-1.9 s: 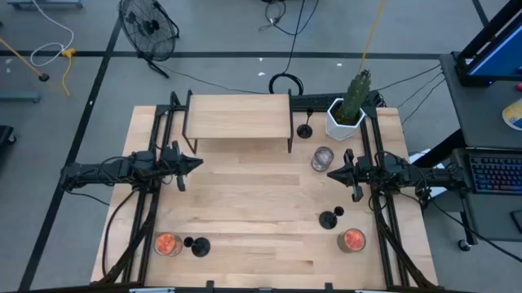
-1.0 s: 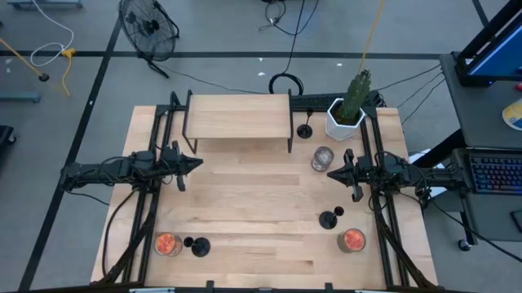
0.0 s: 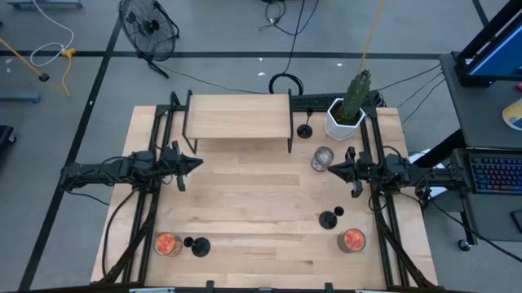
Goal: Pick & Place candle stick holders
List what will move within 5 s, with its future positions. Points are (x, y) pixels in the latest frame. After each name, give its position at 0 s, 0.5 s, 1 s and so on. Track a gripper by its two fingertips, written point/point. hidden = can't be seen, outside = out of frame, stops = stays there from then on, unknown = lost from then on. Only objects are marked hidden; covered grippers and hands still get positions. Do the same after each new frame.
robot's left gripper: (203, 160)/(203, 161) (203, 158)/(203, 159) (196, 152)/(196, 153) (206, 173)/(205, 173) (200, 210)/(200, 211) (193, 231)/(194, 232) (185, 240)/(185, 241) stops

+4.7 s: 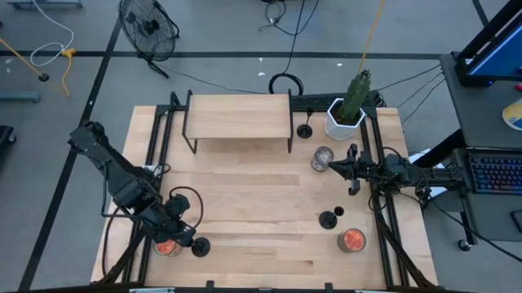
black candlestick holder: (197, 246) (197, 246) (197, 246) (197, 246) (197, 246) (206, 242) (233, 226) (247, 193) (235, 149) (213, 110) (212, 92)
robot's left gripper: (185, 238)/(186, 238) (183, 233)/(188, 237) (183, 235)/(189, 239) (185, 239)/(190, 244) (188, 241)/(189, 242) (193, 235)/(194, 236) (221, 219)/(222, 220) (238, 184)/(238, 184) (220, 145)/(221, 145) (198, 108)/(198, 108) (197, 90)/(198, 90)

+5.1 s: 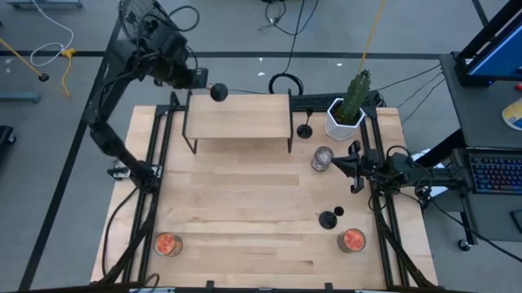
black candlestick holder: (212, 88) (210, 86) (207, 93) (205, 94) (204, 94) (196, 102) (200, 112) (200, 114) (196, 108) (194, 104) (196, 104)
robot's left gripper: (198, 85)/(199, 85) (198, 81)/(199, 81) (198, 90)/(199, 90) (194, 88)/(195, 88) (195, 90)/(196, 90) (185, 100)/(186, 100) (191, 107)/(192, 107) (188, 109)/(189, 109) (182, 102)/(183, 102) (183, 99)/(184, 99) (186, 99)/(187, 99)

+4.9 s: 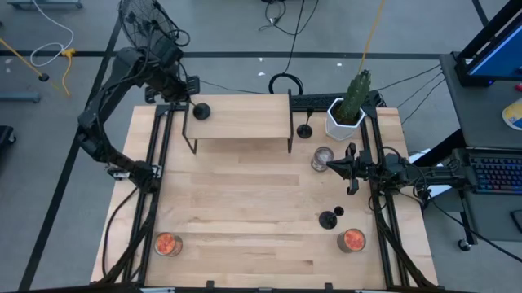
robot's left gripper: (186, 100)/(187, 99) (188, 94)/(189, 94) (186, 94)/(187, 93) (186, 93)/(187, 93) (184, 93)/(188, 92) (187, 88)/(190, 87) (188, 85)/(191, 84) (184, 77)/(187, 75) (184, 89)/(187, 88) (192, 114)/(195, 114) (201, 140)/(204, 142)

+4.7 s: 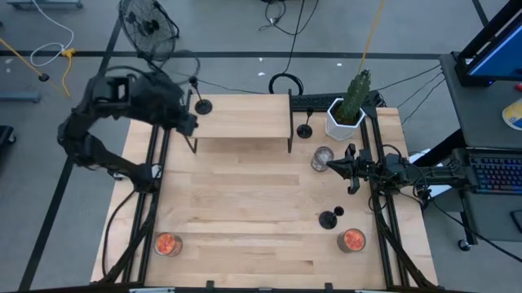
robot's left gripper: (196, 123)/(199, 125) (212, 149)/(215, 151) (237, 166)/(240, 169) (239, 177)/(241, 180) (225, 178)/(227, 180) (218, 179)/(220, 182) (209, 171)/(209, 174) (205, 168)/(206, 171) (201, 164)/(203, 167) stops
robot's right gripper: (326, 164)/(326, 164) (327, 164)/(327, 164) (327, 163)/(327, 163) (327, 155)/(327, 155) (316, 137)/(316, 137) (311, 117)/(311, 117) (314, 113)/(314, 113) (310, 118)/(311, 115) (309, 117)/(310, 110) stops

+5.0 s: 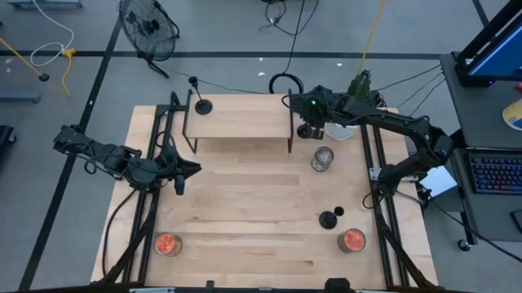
black candlestick holder: (306, 125) (306, 125) (306, 125) (306, 124) (307, 120) (312, 109) (308, 94) (286, 103) (270, 139) (272, 170) (273, 189)
robot's left gripper: (201, 165)/(202, 168) (201, 165)/(202, 168) (201, 165)/(202, 168) (201, 165)/(202, 168) (201, 163)/(202, 166) (202, 163)/(203, 166) (206, 164)/(208, 167) (211, 167)/(212, 170) (212, 169)/(214, 172) (215, 169)/(216, 172) (228, 176)/(229, 180)
robot's right gripper: (308, 117)/(310, 110) (308, 119)/(310, 113) (309, 115)/(309, 113) (311, 115)/(311, 115) (316, 114)/(316, 114) (323, 110)/(323, 110) (324, 94)/(324, 94) (304, 106)/(304, 106) (293, 134)/(293, 134) (295, 157)/(295, 156) (292, 176)/(292, 175)

